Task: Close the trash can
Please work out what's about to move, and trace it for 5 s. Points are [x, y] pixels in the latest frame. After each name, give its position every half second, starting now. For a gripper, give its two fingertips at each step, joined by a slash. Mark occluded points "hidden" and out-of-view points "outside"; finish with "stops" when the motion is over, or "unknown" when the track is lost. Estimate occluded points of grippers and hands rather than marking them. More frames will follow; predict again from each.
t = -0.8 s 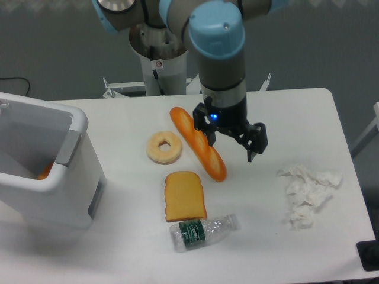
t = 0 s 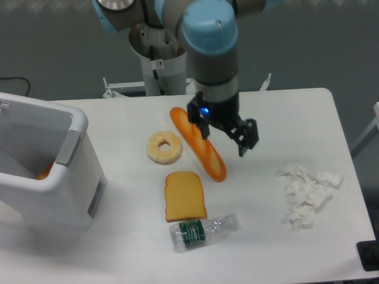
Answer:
white trash can lid: hidden hidden hidden hidden hidden hidden hidden hidden [14, 127] [24, 135] [27, 137]
gripper: [244, 155]/[210, 138] [182, 122]/[151, 108] [97, 95]/[67, 81] [32, 82]/[2, 64] outside outside [13, 94]/outside [38, 100]/outside [62, 124]/[21, 113] [77, 134]/[37, 124] [82, 142]/[42, 132]

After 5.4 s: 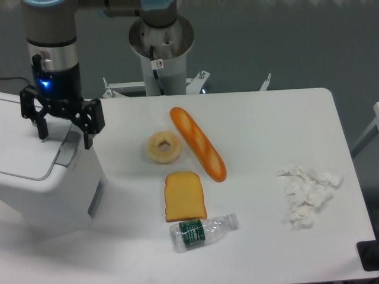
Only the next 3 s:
gripper: [88, 144]/[48, 135] [89, 148]/[49, 139] [90, 148]/[49, 139] [98, 152]/[57, 144] [99, 150]/[56, 142] [157, 145]/[112, 142] [288, 151]/[246, 148]

